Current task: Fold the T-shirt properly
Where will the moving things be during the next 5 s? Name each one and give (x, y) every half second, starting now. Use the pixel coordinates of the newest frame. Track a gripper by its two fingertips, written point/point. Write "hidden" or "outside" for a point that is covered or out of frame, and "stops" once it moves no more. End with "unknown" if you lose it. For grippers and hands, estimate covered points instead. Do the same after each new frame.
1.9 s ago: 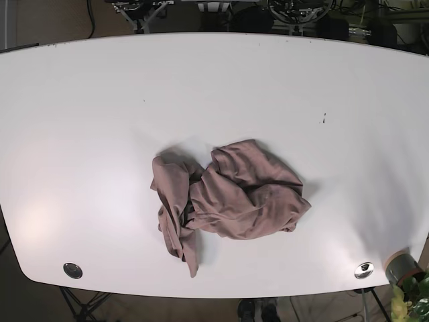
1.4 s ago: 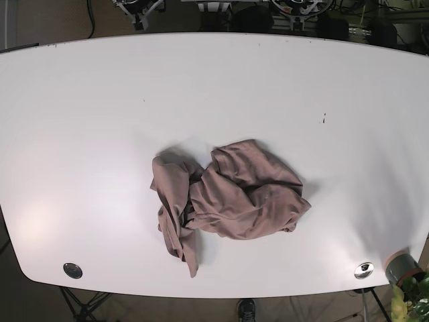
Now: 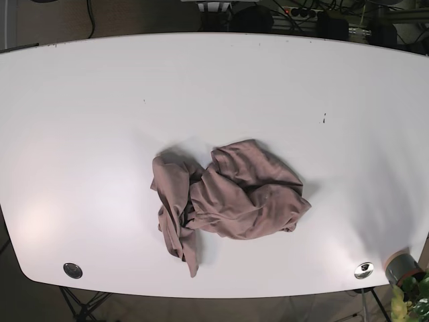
robot's left gripper: outside outside (323, 8)/(295, 5) (324, 44)/(295, 41) (338, 82)/(309, 81) (350, 103)/(321, 104) (360, 117)/(332, 119) (376, 114)/(349, 119) (387, 111)/(360, 117) stops
robot's right gripper: outside outside (131, 5)/(111, 11) (129, 55)/(108, 61) (128, 97)/(106, 103) (140, 133)/(118, 139) (192, 154)/(171, 165) (237, 154)/(220, 170) (270, 151)/(256, 168) (278, 156)/(258, 177) (270, 157)/(250, 177)

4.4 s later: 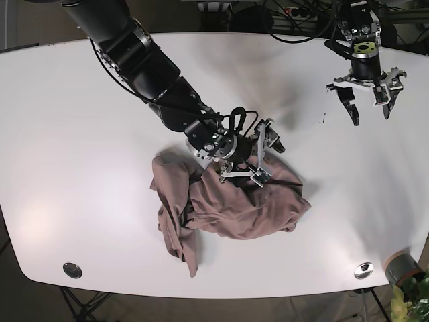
mauve T-shirt: (227, 199) (227, 199) (227, 199) (224, 200) (211, 204) (192, 241) (179, 266) (188, 266) (180, 245) (175, 237) (176, 238)
robot's left gripper: (386, 111)/(359, 116) (386, 111)/(359, 117) (385, 110)/(358, 115) (385, 109)/(358, 115) (379, 104)/(353, 109) (357, 111)/(330, 114) (342, 137)/(314, 138) (315, 180)/(286, 178) (288, 192)/(259, 186) (271, 195)/(243, 186) (246, 172)/(219, 160)
robot's right gripper: (278, 153)/(258, 174) (269, 159)/(249, 178) (271, 154)/(259, 167) (254, 164)/(252, 166) (234, 223)/(231, 225) (204, 314)/(201, 315) outside outside outside outside outside

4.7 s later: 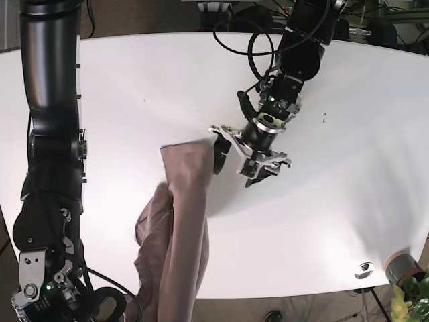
mauve T-shirt: (174, 237) (177, 238) (178, 239) (179, 240) (182, 244) (196, 253) (251, 275) (312, 257) (381, 215) (299, 206) (268, 205)
robot's left gripper: (249, 186)/(222, 174) (246, 165)/(221, 153) (234, 185)/(209, 175) (232, 184)/(218, 178) (235, 190)/(234, 190) (297, 253)/(296, 253) outside outside (370, 308)/(369, 307) outside (356, 314)/(355, 313)
robot's right gripper: outside outside outside outside outside outside outside outside (121, 311)/(118, 311) (102, 304)/(100, 304) (101, 275)/(91, 276)

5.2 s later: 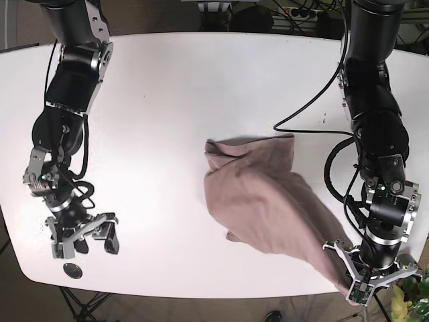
mauve T-shirt: (271, 204) (281, 203) (287, 203) (286, 202) (285, 202) (278, 204) (267, 208) (264, 211) (271, 212) stops
robot's left gripper: (360, 301)/(359, 301) (376, 284)/(375, 284) (380, 280)/(380, 280) (378, 276)/(377, 276) (374, 275)/(373, 274) (374, 276)/(373, 275) (357, 295)/(357, 295) (345, 321)/(344, 321) (342, 313)/(341, 312) (341, 309)/(340, 309) (340, 309)/(339, 309)
robot's right gripper: (114, 250)/(88, 249) (184, 177)/(158, 187) (228, 131)/(206, 146) (244, 130)/(222, 149) (237, 150)/(221, 159) (226, 158)/(224, 159) (176, 188)/(174, 189) (134, 236)/(132, 237) (188, 188)/(160, 205) (212, 165)/(187, 181) (221, 165)/(196, 179)

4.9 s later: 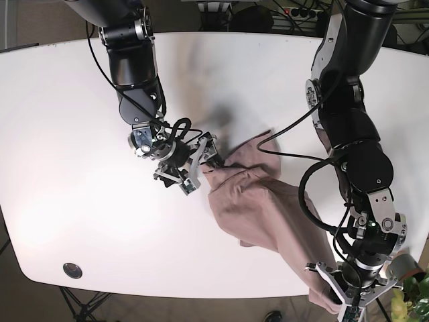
mauve T-shirt: (272, 211) (254, 215) (237, 218) (215, 262) (206, 249) (203, 215) (207, 192) (208, 184) stops
robot's left gripper: (340, 310)/(339, 309) (340, 309)/(339, 309) (327, 315)/(326, 315) outside (333, 294)/(332, 294) (340, 230)/(339, 230) (350, 186)/(349, 186) (362, 162)/(340, 160) (375, 169)/(344, 162) (384, 173)/(353, 167) (384, 173)/(352, 167)
robot's right gripper: (218, 165)/(193, 180) (215, 171)/(213, 172) (166, 204)/(165, 205) (101, 281)/(99, 282) (101, 267)/(100, 268) (103, 201)/(101, 201) (119, 160)/(117, 160) (127, 135)/(124, 136) (135, 138)/(105, 147) (147, 140)/(117, 148) (160, 144)/(132, 151)

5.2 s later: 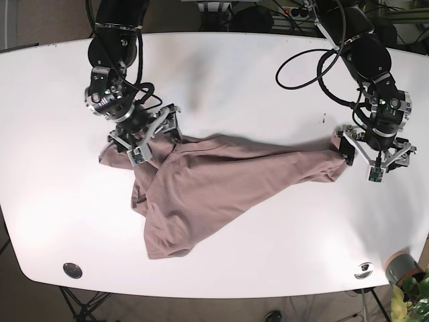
mauve T-shirt: (208, 182) (208, 182) (208, 182) (208, 182) (201, 183) (189, 175) (176, 204) (168, 232) (186, 244) (197, 247) (190, 250)
robot's left gripper: (383, 173)/(352, 166) (383, 172)/(352, 166) (383, 172)/(351, 166) (380, 168)/(349, 162) (379, 168)/(348, 162) (353, 184)/(322, 171) (346, 176)/(314, 163) (332, 158)/(300, 144) (279, 179)/(250, 158) (234, 198)/(210, 175) (190, 201)/(167, 180)
robot's right gripper: (178, 144)/(151, 153) (189, 151)/(163, 157) (196, 157)/(171, 161) (189, 157)/(187, 157) (174, 179)/(172, 180) (185, 248)/(182, 250) (187, 313)/(184, 315) outside outside outside outside

